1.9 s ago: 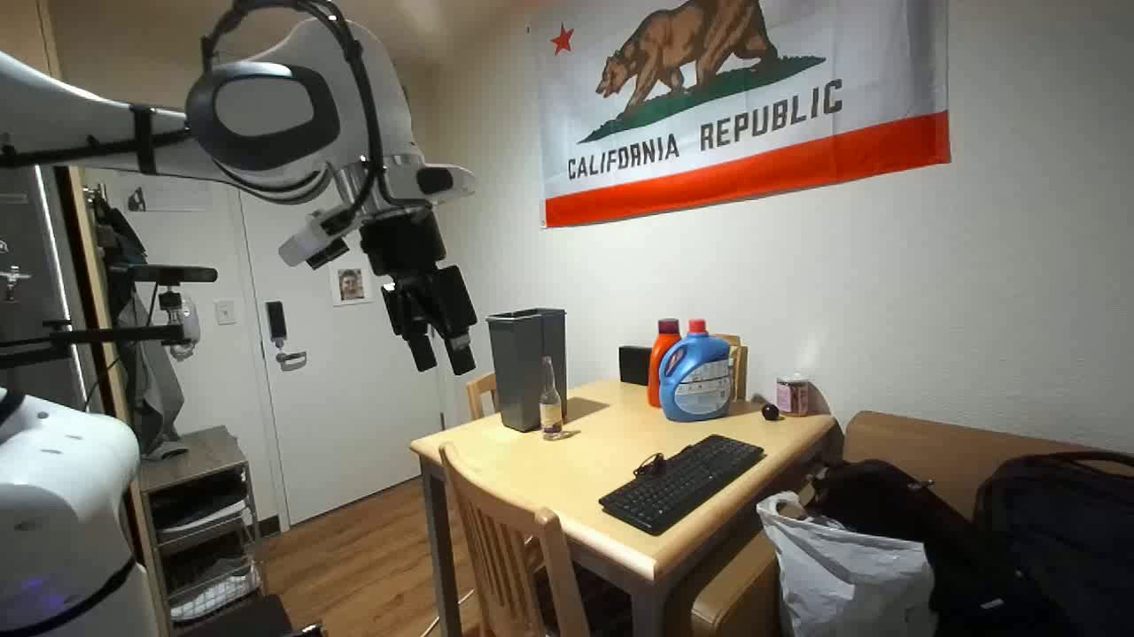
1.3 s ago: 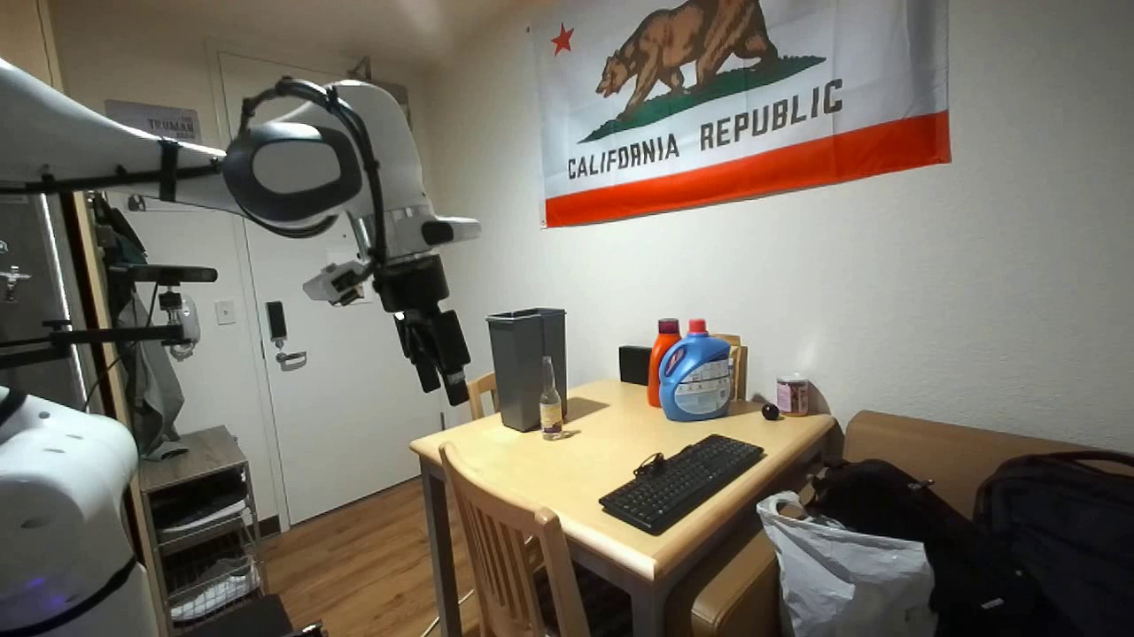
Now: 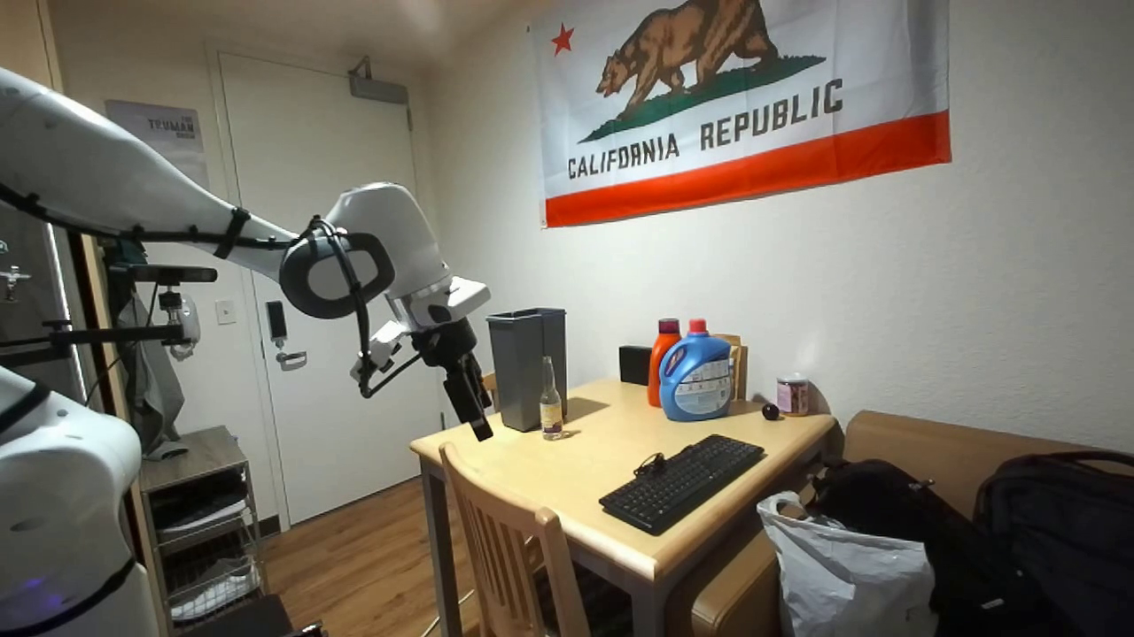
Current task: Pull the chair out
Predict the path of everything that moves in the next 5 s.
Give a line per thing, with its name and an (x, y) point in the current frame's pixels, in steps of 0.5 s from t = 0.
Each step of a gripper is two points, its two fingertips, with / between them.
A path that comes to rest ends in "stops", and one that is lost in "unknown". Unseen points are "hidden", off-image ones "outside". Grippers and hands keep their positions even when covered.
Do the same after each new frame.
gripper: (487, 435)/(485, 407) (479, 440)/(482, 410) (477, 442)/(481, 412) (461, 474)/(474, 442) (451, 505)/(470, 472) (460, 495)/(476, 461) (465, 490)/(478, 457) (472, 455)/(492, 427) (476, 450)/(502, 425) (486, 476)/(514, 454) (481, 511)/(511, 491)

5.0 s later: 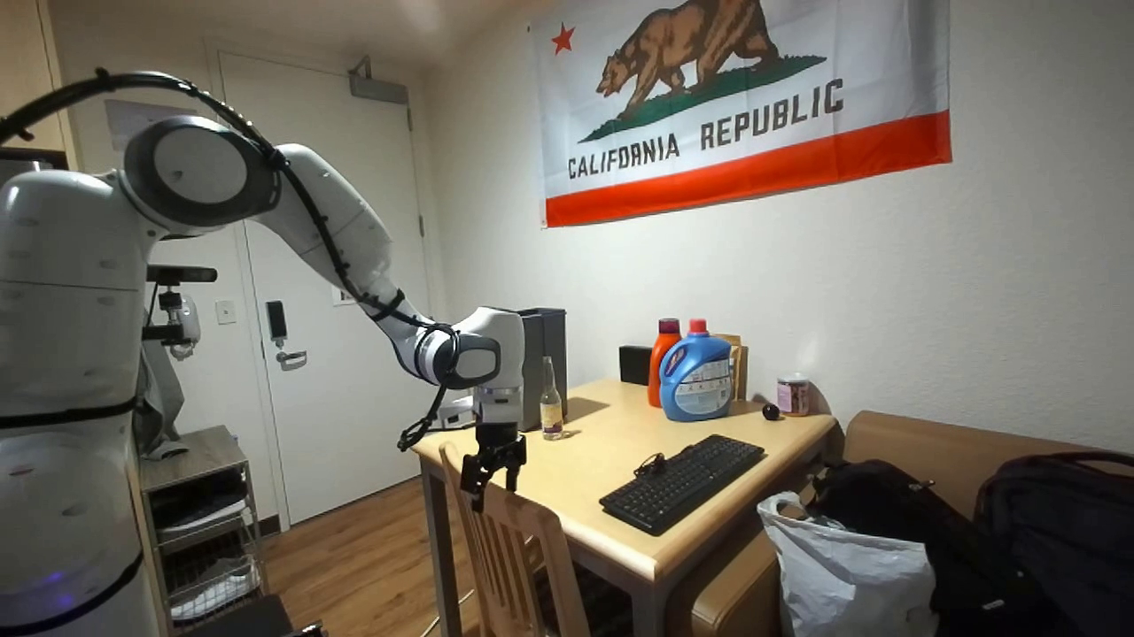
wooden slat-back chair: (528, 564) (528, 564) (528, 564) (528, 564) (526, 564) (520, 568) (513, 571) (505, 575) (498, 580) stops
gripper: (481, 511)/(511, 491) (486, 516)/(510, 499) (498, 505)/(509, 497) (497, 506)/(509, 497) (496, 507)/(507, 496) (484, 510)/(496, 499) (469, 516)/(481, 505) (457, 521)/(470, 510) (442, 528)/(456, 516) (433, 531)/(447, 519) (433, 531)/(447, 519)

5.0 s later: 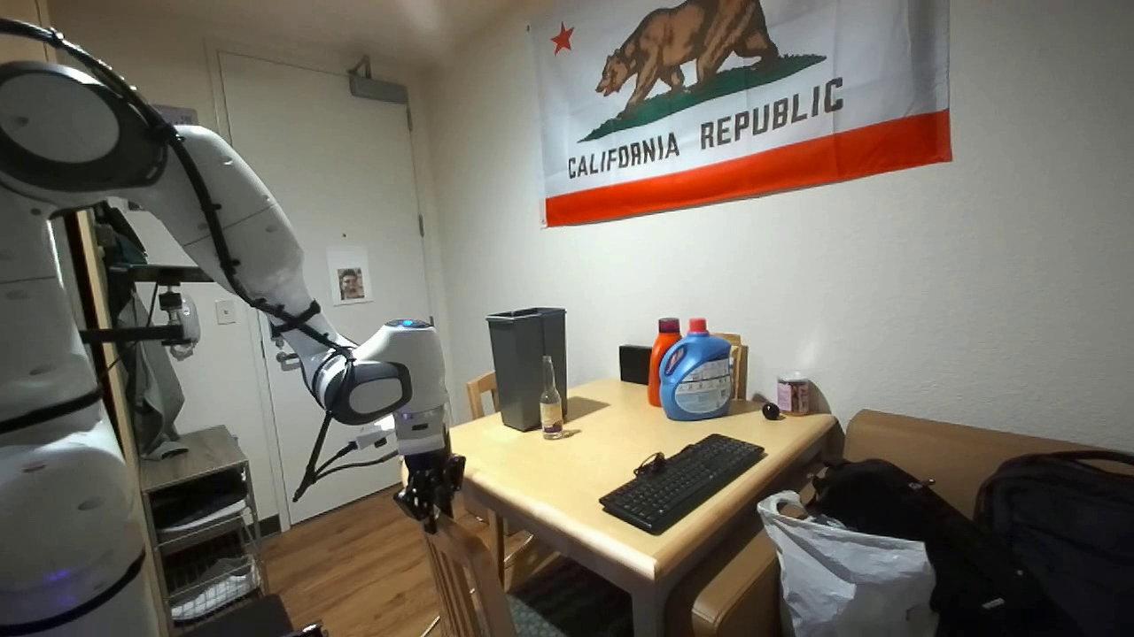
gripper: (433, 531)/(447, 519) (432, 531)/(446, 520) (431, 532)/(445, 520) (432, 532)/(447, 520) (432, 532)/(447, 521) (432, 532)/(446, 521) (431, 533)/(446, 521) (431, 533)/(446, 521) (431, 533)/(446, 521) (414, 546)/(445, 521) (409, 541)/(441, 511)

